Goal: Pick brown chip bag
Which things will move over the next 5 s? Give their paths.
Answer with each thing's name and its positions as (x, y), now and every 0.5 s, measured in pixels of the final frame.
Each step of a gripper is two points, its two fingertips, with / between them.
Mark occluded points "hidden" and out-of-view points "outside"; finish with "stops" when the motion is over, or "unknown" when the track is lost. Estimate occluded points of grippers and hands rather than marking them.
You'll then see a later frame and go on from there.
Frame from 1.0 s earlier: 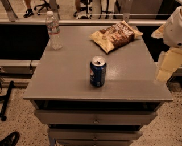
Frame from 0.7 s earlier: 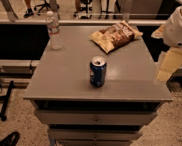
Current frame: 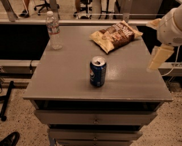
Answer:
robot gripper with yellow fingers: (150, 71)/(146, 25) (138, 60)/(134, 19) (129, 56)/(126, 18) (121, 53)/(120, 20) (113, 51)/(114, 22) (110, 50)/(111, 27) (107, 50)/(108, 32) (104, 48)/(106, 36) (105, 43)/(105, 39) stops

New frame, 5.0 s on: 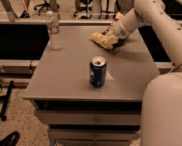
brown chip bag: (113, 34) (113, 34) (114, 35) (115, 37) (115, 37) (115, 37) (115, 37) (115, 36) (114, 35) (112, 31) (109, 25)
robot gripper with yellow fingers: (105, 43)/(105, 39) (105, 43)/(105, 39) (104, 47)/(105, 37) (104, 54)/(106, 33) (104, 55)/(105, 32) (103, 53)/(105, 30) (103, 50)/(103, 32) (102, 45)/(102, 35) (102, 38)/(101, 35) (100, 30)/(100, 27) (99, 20)/(98, 17)

